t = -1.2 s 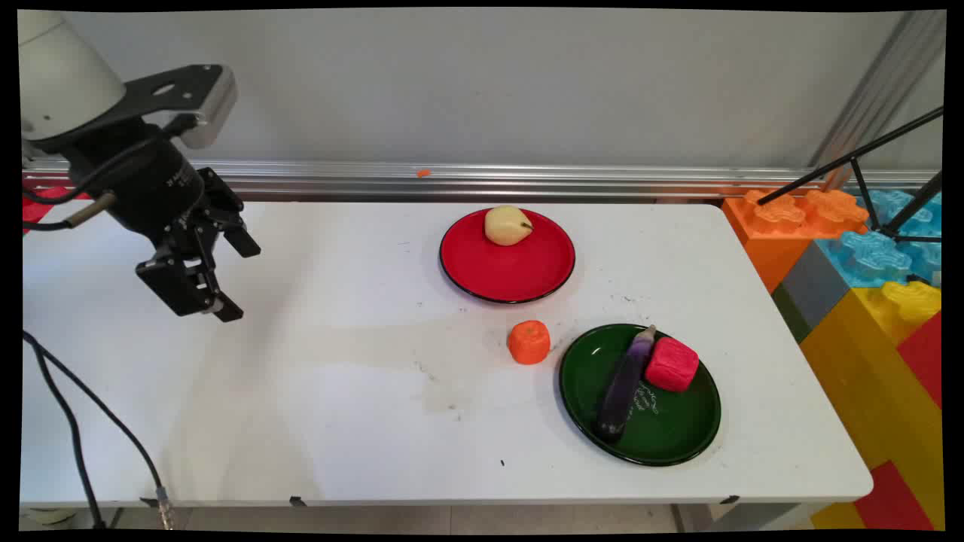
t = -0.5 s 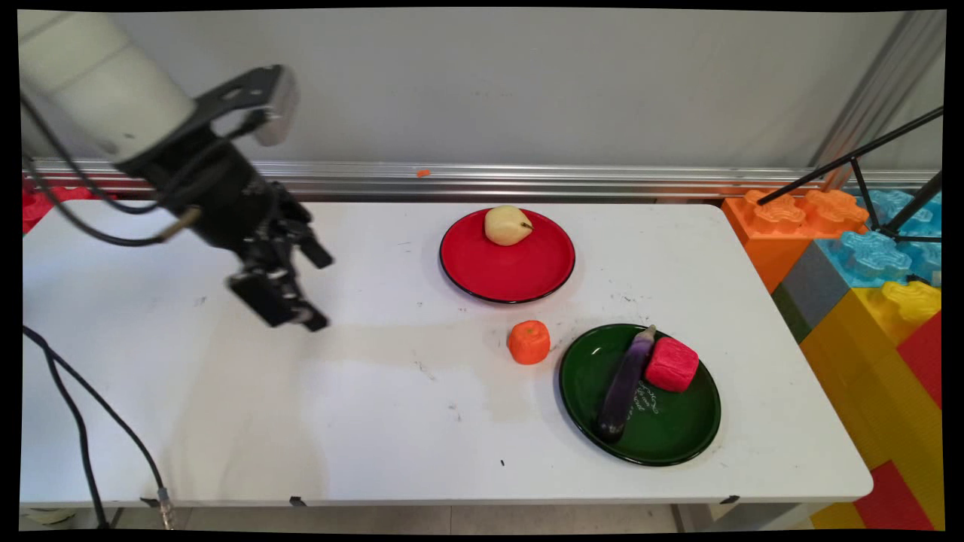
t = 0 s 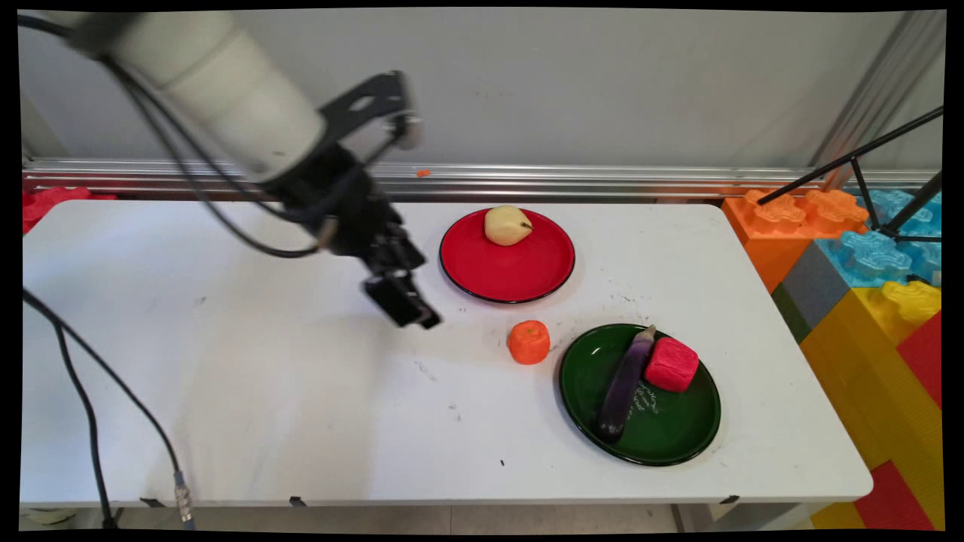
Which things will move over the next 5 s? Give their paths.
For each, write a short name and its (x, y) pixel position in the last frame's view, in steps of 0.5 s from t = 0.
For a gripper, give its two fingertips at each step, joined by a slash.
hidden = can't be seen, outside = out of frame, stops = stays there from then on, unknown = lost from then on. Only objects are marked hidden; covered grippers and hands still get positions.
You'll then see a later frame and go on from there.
purple eggplant: (625, 385) (625, 385) (625, 385) (625, 385) (625, 385) (625, 385) (626, 379) (626, 374) (626, 369) (623, 367) (617, 357)
dark green plate: (640, 394) (640, 394) (640, 394) (640, 394) (640, 394) (641, 395) (649, 400) (657, 405) (664, 410) (659, 410) (655, 410)
pinkish-red cube: (672, 364) (672, 364) (672, 364) (672, 364) (672, 364) (672, 365) (681, 370) (690, 376) stops
black robot gripper: (434, 322)/(420, 262) (527, 328)/(506, 274) (599, 338)/(570, 292) (627, 360)/(592, 319) (638, 382)/(599, 345) (643, 399)/(603, 367) (639, 396)/(604, 369) (635, 394)/(606, 371) (631, 391)/(607, 372) (626, 389)/(603, 370) (621, 380)/(598, 361)

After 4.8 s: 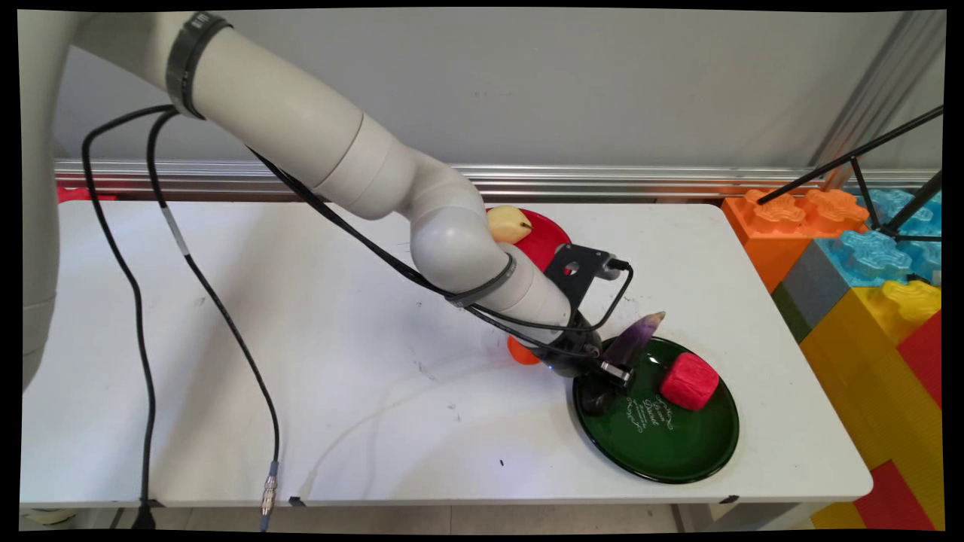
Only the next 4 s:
purple eggplant: (619, 363) (615, 349) (609, 335) (603, 321) (597, 307) (552, 337) (508, 367) (470, 393) (459, 399)
black robot gripper: (622, 385)/(600, 366) (619, 371)/(595, 353) (609, 360)/(586, 340) (597, 350)/(576, 328) (586, 339)/(566, 315) (529, 364)/(518, 339) (472, 389)/(470, 364) (424, 411)/(429, 385) (414, 416)/(419, 390)

